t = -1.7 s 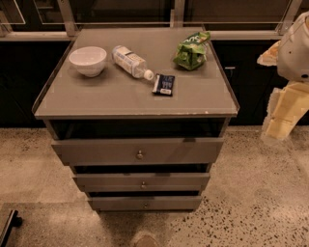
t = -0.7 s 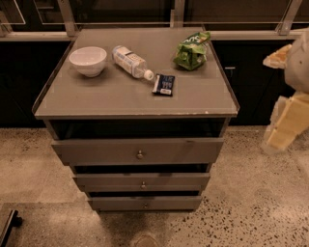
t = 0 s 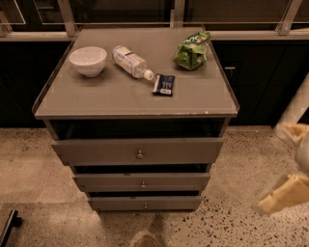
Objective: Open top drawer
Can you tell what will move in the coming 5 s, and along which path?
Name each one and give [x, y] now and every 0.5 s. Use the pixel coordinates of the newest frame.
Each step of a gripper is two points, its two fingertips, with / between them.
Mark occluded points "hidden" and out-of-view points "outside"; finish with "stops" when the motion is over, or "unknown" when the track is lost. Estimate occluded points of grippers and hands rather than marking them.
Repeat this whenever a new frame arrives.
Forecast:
robot gripper: [279, 127]/[257, 210] [285, 135]/[253, 214] [275, 144]/[243, 210] [259, 154]/[229, 202] [242, 165]/[228, 190] [237, 172]/[233, 181] [225, 168]/[224, 172] [210, 156]/[209, 160] [193, 145]/[192, 149] [182, 139]/[181, 143] [183, 134]/[182, 137]

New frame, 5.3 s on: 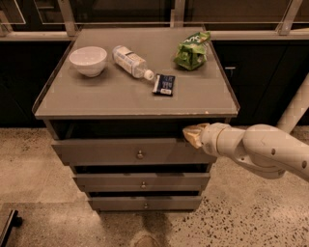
gray top drawer: [138, 144] [138, 144] [138, 144] [138, 146] [137, 147] [137, 148] [138, 149] stops
robot gripper: [184, 128]/[183, 131] [189, 128]/[188, 130] [193, 127]/[193, 130] [194, 129]/[193, 132] [195, 130]/[194, 133] [195, 132]/[194, 135] [196, 133]/[195, 136] [199, 132]/[198, 135] [196, 133]/[195, 136] [193, 134]/[192, 137] [192, 135]/[191, 137]

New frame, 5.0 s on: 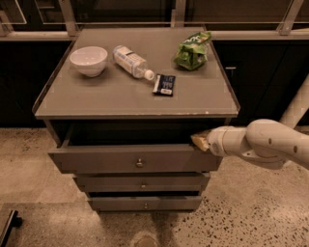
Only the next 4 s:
gray top drawer: [138, 151] [137, 152] [137, 155] [136, 160] [136, 164] [136, 167] stops
robot gripper: [192, 135]/[191, 137] [192, 136]/[191, 139] [191, 139]/[190, 142] [190, 146]/[189, 150] [190, 154]/[189, 158] [192, 163]/[191, 166] [201, 157]/[200, 161] stops

